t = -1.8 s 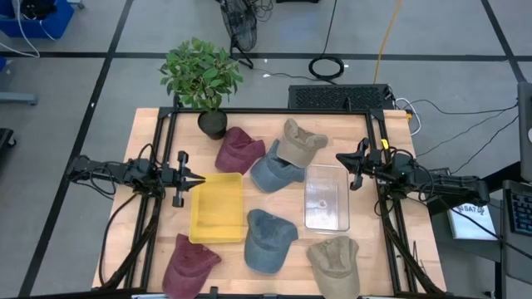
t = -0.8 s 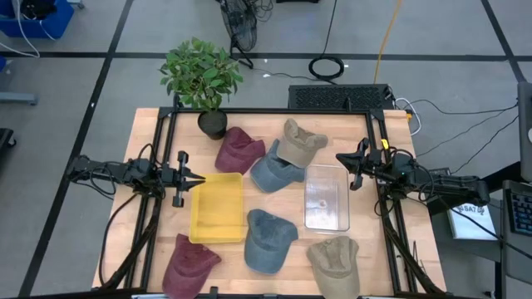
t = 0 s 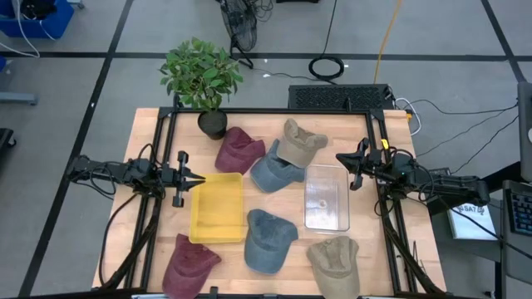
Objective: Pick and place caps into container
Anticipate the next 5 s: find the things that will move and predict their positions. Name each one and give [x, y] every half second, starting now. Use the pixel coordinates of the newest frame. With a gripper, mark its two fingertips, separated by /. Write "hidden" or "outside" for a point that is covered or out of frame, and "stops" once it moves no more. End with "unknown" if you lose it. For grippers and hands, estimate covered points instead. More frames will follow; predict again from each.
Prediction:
robot's left gripper: [206, 179]/[206, 181] [206, 179]/[206, 181] [206, 179]/[205, 181] [198, 173]/[198, 175] [215, 175]/[215, 176] [235, 156]/[236, 157] [247, 153]/[248, 161] [244, 141]/[247, 156] [243, 145]/[246, 158] [243, 148]/[244, 153] [249, 143]/[249, 143]

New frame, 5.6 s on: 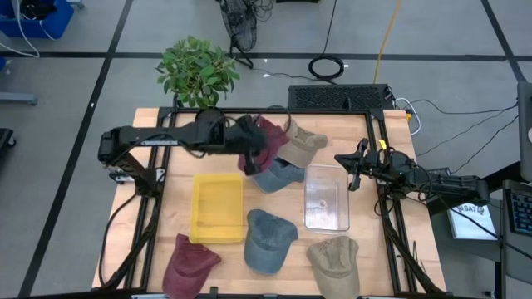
maroon cap: [262, 145] [277, 170] [282, 181] [288, 179] [288, 178] [288, 177] [294, 176] [315, 182] [333, 189] [330, 190] [329, 193]
robot's left gripper: [266, 146]/[266, 146] [279, 174]/[279, 175] [284, 183]/[284, 183] [290, 181]/[290, 181] [290, 179]/[290, 179] [290, 178]/[290, 178] [290, 177]/[290, 178] [278, 181]/[278, 192] [272, 182]/[271, 194] [270, 187]/[269, 199] [270, 187]/[269, 199]
robot's right gripper: [334, 157]/[334, 157] [334, 157]/[334, 157] [333, 158]/[333, 158] [329, 166]/[329, 164] [307, 176]/[307, 161] [294, 174]/[295, 160] [300, 168]/[300, 168] [331, 175]/[331, 175] [346, 181]/[346, 181] [338, 189]/[338, 189] [338, 193]/[338, 193]

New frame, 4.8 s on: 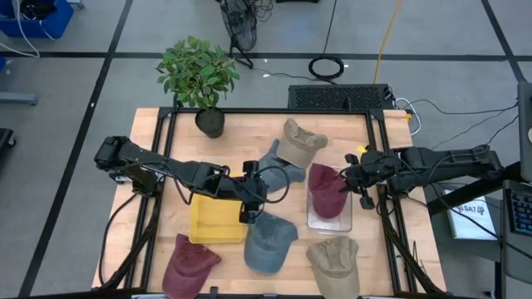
maroon cap: [328, 190] [331, 197] [330, 198] stops
robot's right gripper: [337, 189]/[337, 189] [340, 197]/[340, 197] [337, 194]/[337, 194] [337, 194]/[336, 194] [334, 194]/[333, 191] [337, 196]/[335, 185] [344, 188]/[341, 177] [330, 193]/[329, 184] [330, 201]/[329, 196] [329, 201]/[328, 196] [330, 193]/[328, 185]

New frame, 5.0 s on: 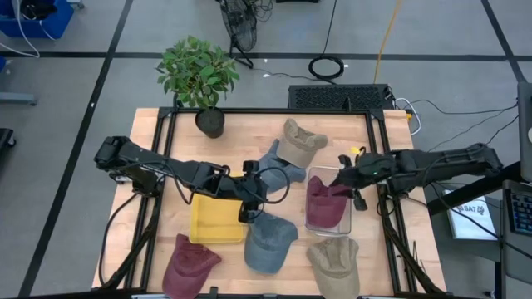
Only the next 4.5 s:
robot's left gripper: [269, 186]/[268, 198] [225, 185]/[225, 194] [195, 222]/[195, 223] [190, 253]/[190, 255] [193, 278]/[194, 291] [194, 272]/[196, 283] [190, 263]/[192, 271] [189, 263]/[194, 278] [189, 260]/[192, 273] [193, 276]/[193, 277]

